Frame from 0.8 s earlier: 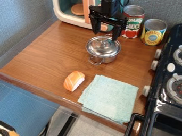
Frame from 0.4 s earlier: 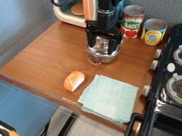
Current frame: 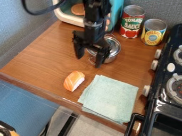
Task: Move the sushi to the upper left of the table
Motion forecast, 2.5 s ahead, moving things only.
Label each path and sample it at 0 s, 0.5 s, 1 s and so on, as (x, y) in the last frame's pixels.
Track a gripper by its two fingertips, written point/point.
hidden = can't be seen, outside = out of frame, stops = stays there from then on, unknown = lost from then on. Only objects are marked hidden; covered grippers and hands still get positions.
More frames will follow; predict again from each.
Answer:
salmon sushi: (74, 81) (73, 79) (73, 76) (70, 65) (67, 36) (61, 38)
black robot gripper: (79, 59)/(97, 68) (74, 66)/(90, 73) (70, 72)/(83, 79) (65, 65)/(77, 70) (62, 38)/(74, 41) (56, 39)/(67, 42)

